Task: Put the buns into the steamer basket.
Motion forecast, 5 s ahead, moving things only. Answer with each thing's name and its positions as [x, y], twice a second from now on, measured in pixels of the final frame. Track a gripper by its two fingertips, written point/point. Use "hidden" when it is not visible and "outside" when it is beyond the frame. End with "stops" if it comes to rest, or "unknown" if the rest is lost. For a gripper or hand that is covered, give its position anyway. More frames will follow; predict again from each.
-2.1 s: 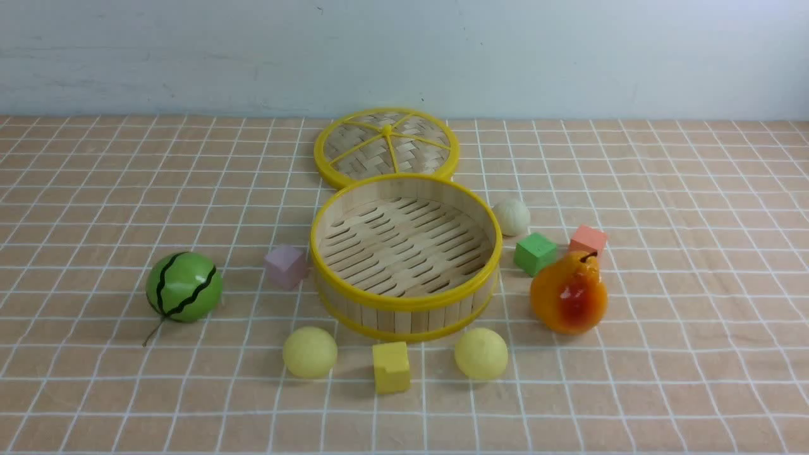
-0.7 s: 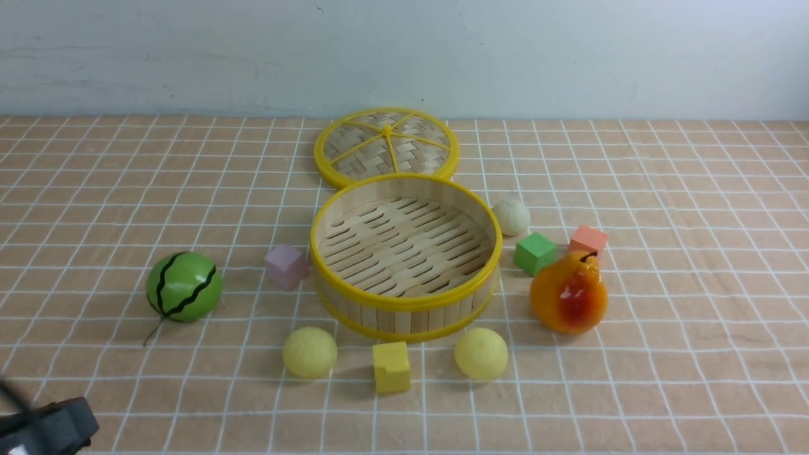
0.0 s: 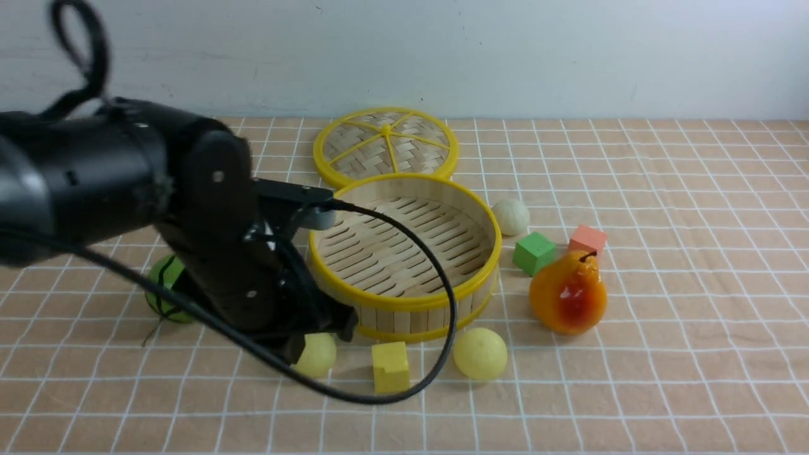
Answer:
yellow bun: [310, 353] [310, 353] [331, 318] [353, 283] [374, 248] [375, 254] [376, 260] stops
robot's left gripper: [292, 351]/[292, 351] [320, 320]/[334, 325] [308, 330]/[332, 340] [300, 322]/[300, 322] [382, 227]/[383, 227] [344, 221]/[389, 236] [275, 246]/[275, 246] [166, 358]/[166, 358] [139, 381]/[139, 381] [139, 381]/[139, 381] [144, 392]/[144, 392]
robot's right gripper: outside outside outside outside outside outside outside outside [806, 426]/outside [657, 378]/[659, 377] [491, 331]/[516, 322]

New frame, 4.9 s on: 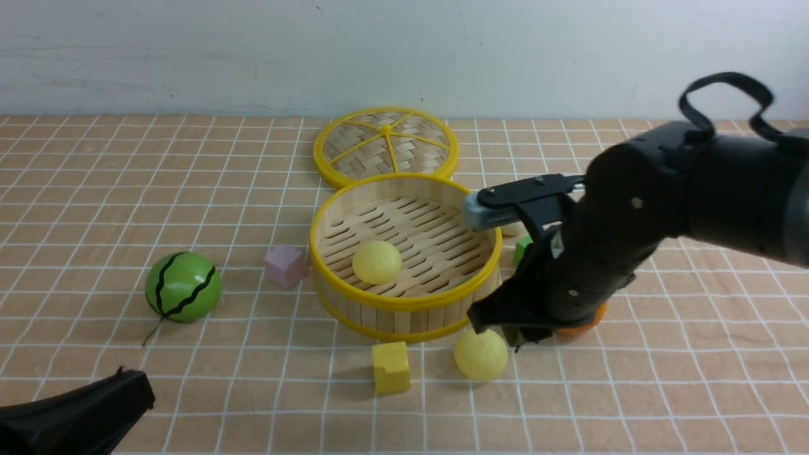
yellow bun: [480, 354] [480, 354] [474, 333] [457, 281] [453, 256] stops
white bun: [511, 217] [511, 217] [511, 217] [511, 217] [511, 217] [511, 217] [511, 217] [511, 217] [511, 217] [526, 187] [427, 197]
robot's left gripper: [141, 387]/[141, 387] [148, 406]/[149, 406] [149, 406]/[149, 406] [148, 405]/[148, 405] [147, 403]/[148, 403] [146, 399]/[147, 400] stops
robot's right gripper: [507, 336]/[526, 329] [463, 340]/[491, 332] [462, 344]/[479, 339] [456, 252]/[459, 251] [447, 250]/[461, 245] [503, 177]/[538, 169] [513, 187]/[538, 186] [502, 191]/[526, 191] [499, 203]/[521, 203] [526, 169]/[528, 169] [426, 178]/[429, 177]

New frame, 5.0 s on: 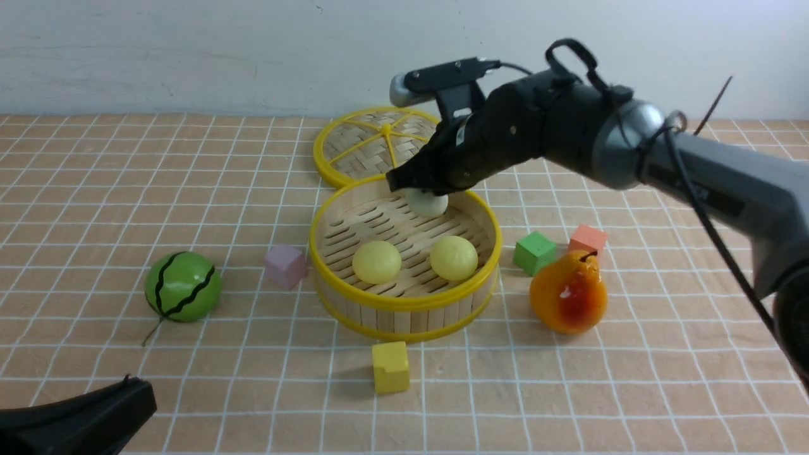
white bun: [427, 197] [420, 215] [417, 222] stops
robot's left gripper: [144, 396]/[146, 397] [143, 395]/[147, 397] [142, 395]/[148, 398] [142, 394]/[149, 398] [142, 397]/[150, 401] [142, 397]/[151, 402] [141, 397]/[152, 403] [140, 396]/[152, 402] [16, 435]/[16, 435] outside outside
robot's right gripper: [426, 178]/[429, 177] [403, 205]/[446, 190] [608, 197]/[616, 194] [737, 241]/[737, 241] outside outside stops

